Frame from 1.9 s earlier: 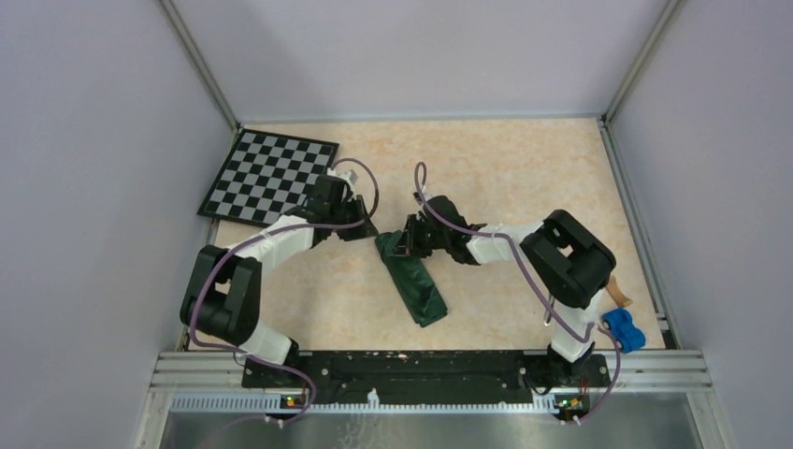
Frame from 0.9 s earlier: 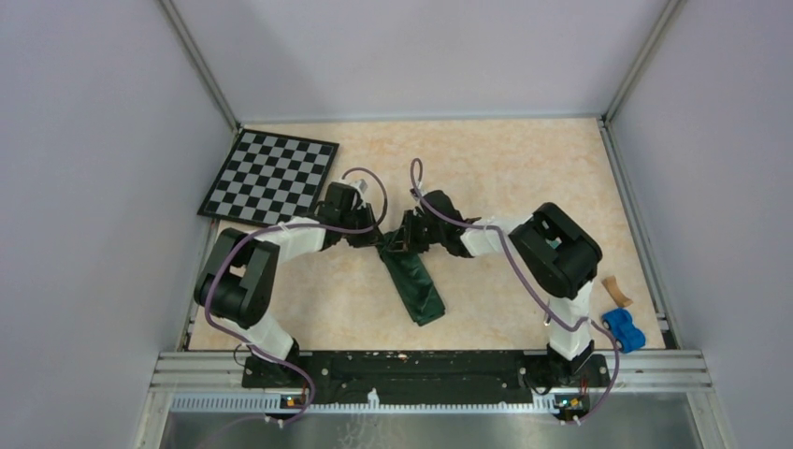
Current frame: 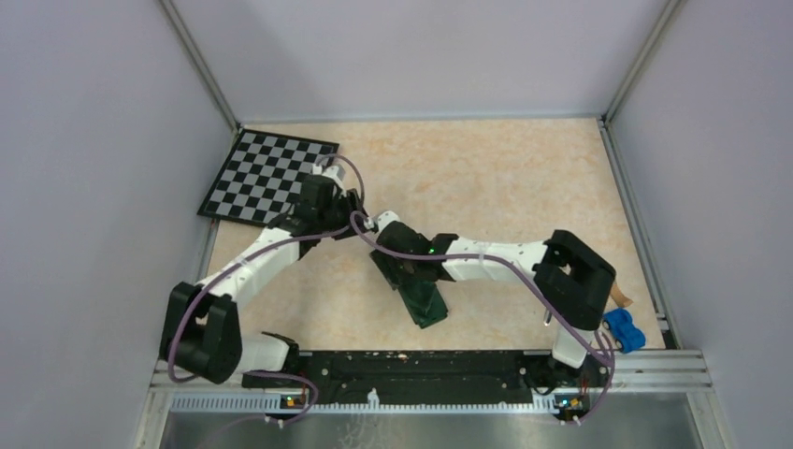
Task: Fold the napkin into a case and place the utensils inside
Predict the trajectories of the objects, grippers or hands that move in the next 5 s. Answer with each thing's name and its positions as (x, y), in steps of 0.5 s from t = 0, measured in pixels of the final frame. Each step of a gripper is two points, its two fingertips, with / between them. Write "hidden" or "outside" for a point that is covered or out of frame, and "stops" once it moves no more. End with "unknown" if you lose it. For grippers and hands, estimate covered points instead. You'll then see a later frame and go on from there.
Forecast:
dark green napkin: (413, 280) (413, 280) (409, 280) (379, 283) (396, 284) (396, 285) (396, 286) (396, 286) (395, 288) (352, 273) (334, 279)
robot's left gripper: (361, 229)/(374, 225) (330, 250)/(346, 245) (323, 251)/(340, 246) (320, 243)/(337, 238) (347, 243)/(362, 239) (383, 243)/(394, 239) (382, 238)/(393, 233) (356, 268)/(370, 261) (348, 253)/(365, 246) (339, 251)/(358, 245) (329, 242)/(350, 236)
robot's right gripper: (390, 277)/(408, 263) (394, 277)/(403, 270) (399, 272)/(399, 272) (369, 270)/(369, 270) (393, 271)/(395, 273) (403, 269)/(413, 265) (430, 296)/(437, 294) (439, 275)/(453, 269) (428, 313)/(444, 314) (387, 257)/(399, 256) (371, 253)/(384, 252)

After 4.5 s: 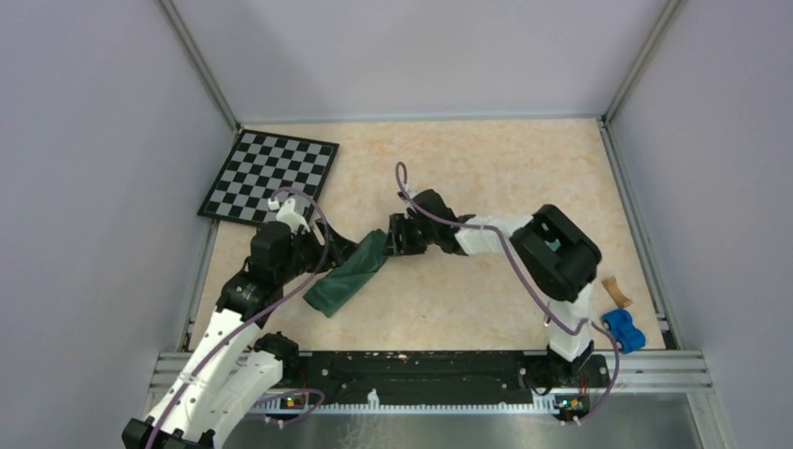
dark green napkin: (348, 272) (333, 279) (318, 287) stops
silver fork: (555, 288) (555, 288) (555, 288) (555, 288) (554, 287) (552, 284) (550, 280) (492, 267) (423, 260) (390, 256) (378, 256)
robot's left gripper: (338, 251)/(357, 245) (329, 242)/(350, 236) (326, 240)/(348, 235) (335, 239)/(357, 234) (346, 242)/(366, 239) (348, 243)/(367, 241) (350, 244)/(369, 241) (366, 247)/(382, 241) (383, 244)/(390, 244) (382, 232)/(389, 234) (376, 224)/(381, 225)
robot's right gripper: (382, 254)/(394, 253) (370, 253)/(383, 252) (328, 261)/(339, 258) (440, 232)/(462, 230) (546, 253)/(566, 266) (553, 278)/(562, 285) (557, 274)/(557, 274) (515, 245)/(515, 245) (407, 248)/(407, 248) (379, 245)/(379, 245) (370, 246)/(370, 246)

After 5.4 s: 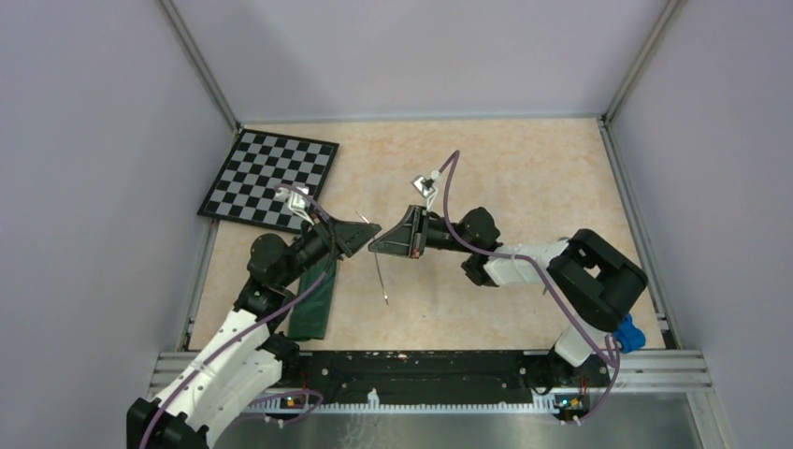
silver fork: (375, 256) (369, 251) (325, 241) (311, 252) (313, 256) (311, 268) (311, 274) (311, 279) stops
robot's left gripper: (375, 224)/(379, 225) (371, 221)/(375, 221) (324, 201)/(332, 201) (311, 219)/(319, 220) (315, 224)/(322, 225) (314, 239)/(322, 240) (314, 250)/(321, 250) (311, 257)/(318, 257) (306, 261)/(313, 260) stops
robot's right gripper: (368, 245)/(368, 245) (365, 242)/(365, 241) (355, 269)/(361, 270) (332, 294)/(340, 296) (330, 288)/(333, 289) (331, 286)/(332, 287) (327, 283)/(329, 283) stops

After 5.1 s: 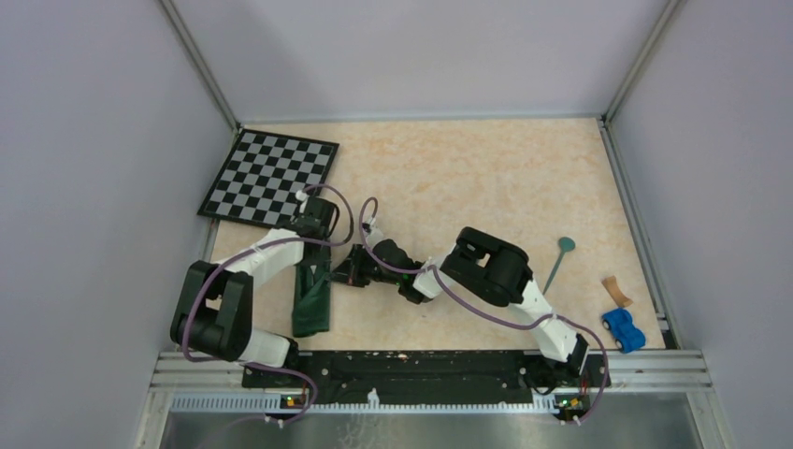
teal spoon: (558, 264) (558, 264) (558, 264) (558, 264) (558, 264) (558, 264) (558, 264) (558, 264) (558, 264) (556, 264) (531, 256)
robot's left gripper: (304, 261)/(319, 259) (311, 257)/(317, 256) (313, 256)/(318, 255) (304, 252)/(317, 250) (311, 252)/(319, 252) (313, 251)/(320, 249) (316, 255)/(322, 254) (306, 247)/(324, 243) (347, 221)/(364, 222) (363, 234)/(373, 240) (363, 235)/(373, 240)
robot's right gripper: (327, 277)/(327, 277) (327, 277)/(327, 277) (327, 277)/(327, 277) (327, 277)/(327, 277) (327, 277)/(327, 277) (326, 277)/(326, 277) (326, 277)/(326, 277) (326, 278)/(334, 278) (453, 218)/(478, 221) (551, 257)/(571, 271) (543, 253)/(543, 253)

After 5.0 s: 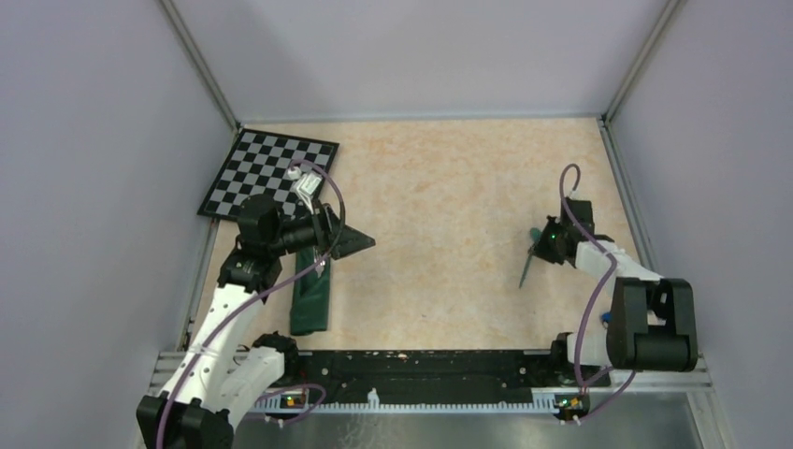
teal spoon: (529, 256) (410, 258) (393, 249) (361, 255) (323, 261) (302, 262) (302, 260) (303, 264) (305, 267) stops
robot's left gripper: (364, 235)/(374, 239) (388, 235)/(394, 241) (393, 228)/(397, 232) (393, 226)/(393, 226) (326, 207)/(326, 207) (299, 236)/(299, 236) (301, 230)/(301, 230) (302, 236)/(302, 236) (307, 244)/(307, 244) (312, 251)/(312, 251) (311, 261)/(312, 261)
robot's right gripper: (532, 252)/(532, 252) (407, 251)/(407, 251) (389, 241)/(389, 241) (387, 239)/(387, 239) (362, 250)/(370, 251) (335, 274)/(342, 274) (326, 275)/(330, 275) (325, 275)/(325, 275) (330, 272)/(330, 272) stops

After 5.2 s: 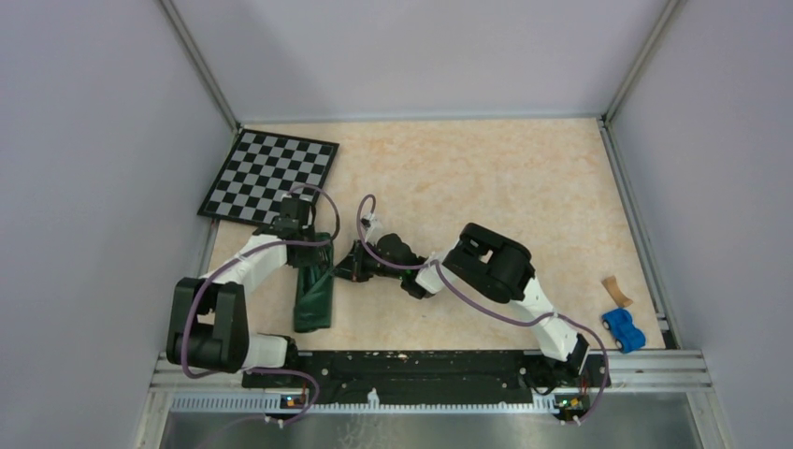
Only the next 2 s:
robot's left gripper: (309, 263)/(315, 262) (306, 261)/(317, 259) (305, 227)/(324, 226) (335, 163)/(354, 183) (288, 128)/(316, 158)
robot's right gripper: (331, 271)/(331, 271) (331, 271)/(331, 271) (342, 266)/(356, 265) (475, 188)/(506, 181) (589, 177)/(622, 168)

